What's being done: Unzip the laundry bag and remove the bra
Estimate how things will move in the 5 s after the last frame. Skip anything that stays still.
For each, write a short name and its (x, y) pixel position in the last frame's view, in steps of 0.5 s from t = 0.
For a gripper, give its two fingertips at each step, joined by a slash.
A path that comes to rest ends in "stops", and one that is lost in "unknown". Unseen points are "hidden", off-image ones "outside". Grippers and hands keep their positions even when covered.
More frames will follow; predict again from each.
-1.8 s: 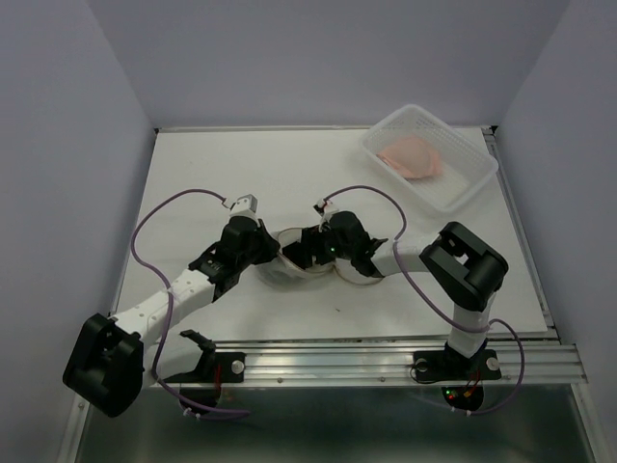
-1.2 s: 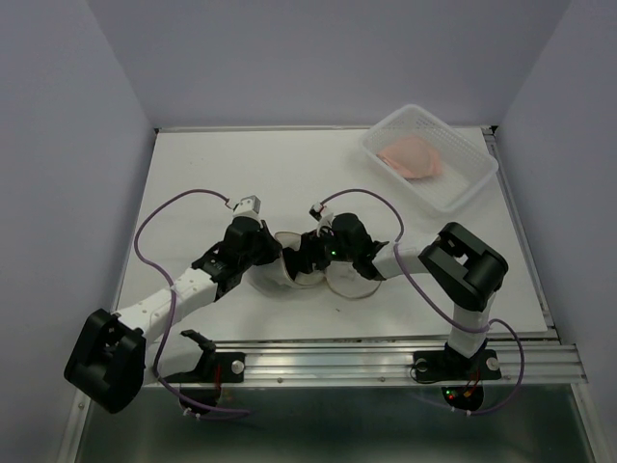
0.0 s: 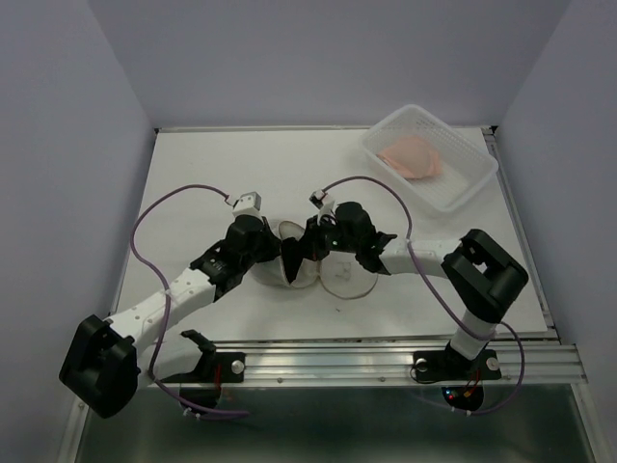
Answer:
black bra: (288, 258) (294, 256) (298, 240) (342, 181) (414, 141) (456, 149) (440, 171) (432, 179) stops
robot's left gripper: (280, 241)/(280, 241) (270, 235)/(270, 235) (264, 234)/(264, 234) (266, 234)/(266, 234) stops
robot's right gripper: (290, 252)/(290, 252) (303, 260)/(303, 260) (311, 238)/(311, 238) (350, 183)/(350, 183) (434, 138)/(434, 138) (473, 151)/(473, 151) (451, 173)/(451, 173) (440, 162)/(462, 176) (449, 139)/(478, 152) (360, 240)/(376, 241) (365, 272)/(374, 272)

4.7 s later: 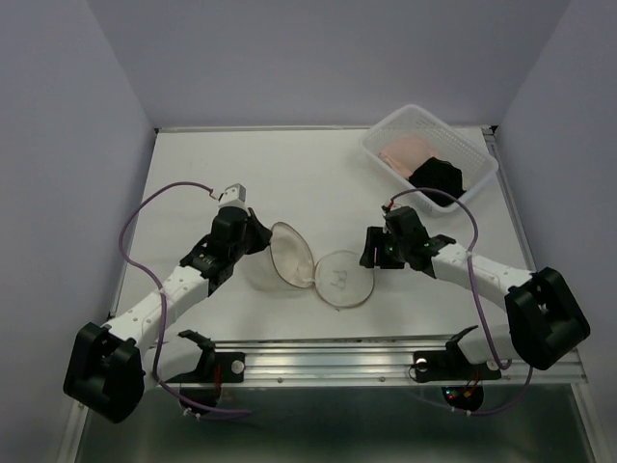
round white mesh laundry bag: (307, 268) (307, 268) (307, 268) (305, 268) (310, 263) (319, 255) (312, 255) (302, 264) stops
robot's left gripper: (270, 232)/(270, 232) (271, 234)/(271, 234) (271, 233)/(271, 233) (271, 234)/(271, 234) (275, 238)/(275, 238) (295, 244)/(295, 244) (297, 253)/(297, 253) (296, 258)/(296, 258) (292, 257)/(292, 257) (267, 260)/(285, 252) (245, 259)/(268, 247)
robot's right gripper: (361, 262)/(377, 262) (364, 274)/(370, 274) (366, 269)/(373, 270) (363, 270)/(369, 270) (374, 266)/(374, 266) (372, 212)/(372, 212) (339, 218)/(339, 218) (301, 237)/(301, 237) (289, 262)/(296, 262) (284, 267)/(302, 263) (281, 268)/(301, 263)

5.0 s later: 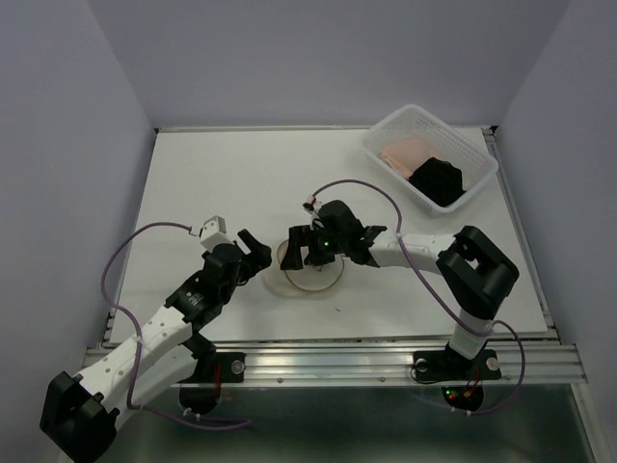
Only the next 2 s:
robot's left gripper: (245, 259)/(268, 247) (221, 221)/(248, 208) (169, 217)/(202, 201) (130, 231)/(166, 211) (135, 229)/(170, 210)
robot's right gripper: (281, 268)/(301, 263) (320, 204)/(349, 198) (432, 174)/(470, 181) (479, 189)/(522, 199) (477, 192)/(520, 199)

